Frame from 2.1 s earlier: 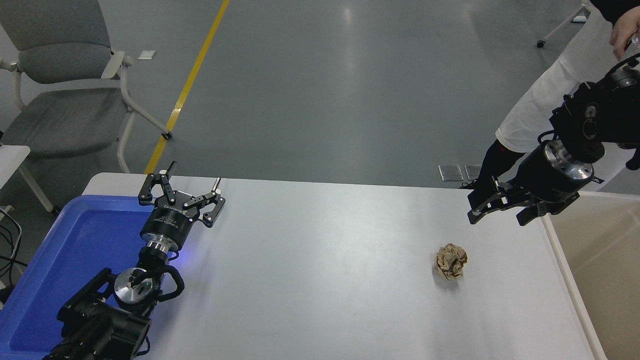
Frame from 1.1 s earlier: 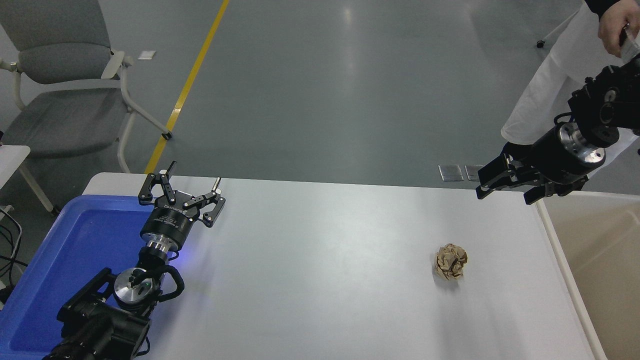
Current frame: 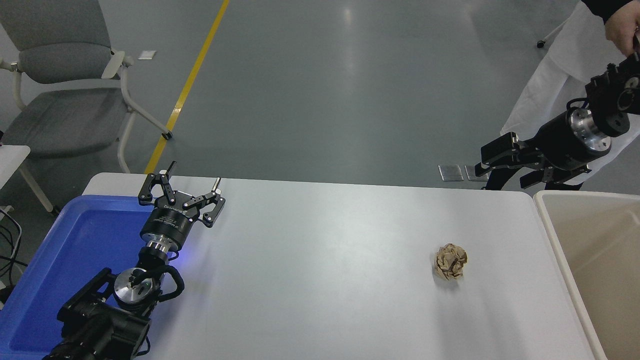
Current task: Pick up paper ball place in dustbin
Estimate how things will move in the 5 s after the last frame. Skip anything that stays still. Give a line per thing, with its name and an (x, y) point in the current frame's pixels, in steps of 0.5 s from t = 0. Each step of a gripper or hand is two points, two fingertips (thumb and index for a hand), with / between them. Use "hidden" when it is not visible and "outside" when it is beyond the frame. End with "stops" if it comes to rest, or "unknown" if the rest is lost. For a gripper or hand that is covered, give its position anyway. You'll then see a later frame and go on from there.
crumpled brown paper ball: (451, 261) (451, 261) (451, 261) (451, 261) (451, 261) (451, 261) (451, 261) (449, 261) (450, 262) (475, 249) (520, 221)
robot's right gripper: (480, 171)/(521, 183) (474, 189)/(515, 200) (457, 207)/(497, 213) (447, 234)/(487, 236) (443, 244)/(481, 250) (438, 248)/(475, 256) (438, 251)/(474, 259) (434, 255)/(467, 264) (447, 262)/(447, 262) (466, 255)/(466, 255) (512, 231)/(512, 231)

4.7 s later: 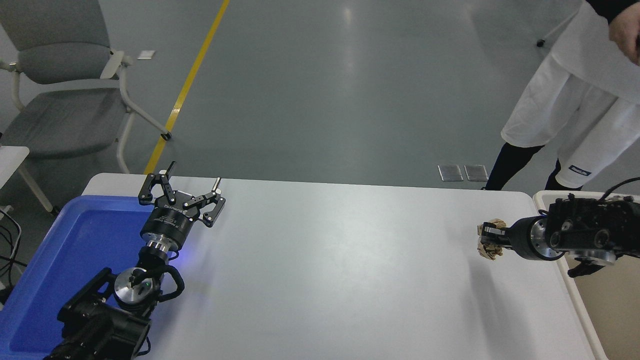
crumpled brown paper ball: (492, 239) (543, 206) (574, 178) (584, 168) hidden hidden hidden (637, 275) hidden hidden hidden
human hand: (639, 45)/(637, 65) (638, 44)/(633, 65) (638, 44)/(632, 66) (639, 45)/(633, 67) (639, 46)/(636, 68) (639, 47)/(637, 69) (639, 47)/(637, 69) (639, 49)/(637, 71) (638, 52)/(635, 74) (631, 54)/(618, 75) (620, 54)/(601, 74)
robot's right gripper: (487, 242)/(487, 242) (539, 209)/(539, 209) (576, 176)/(576, 176) (585, 168)/(585, 168) outside outside outside (630, 257)/outside (631, 247)/outside outside outside

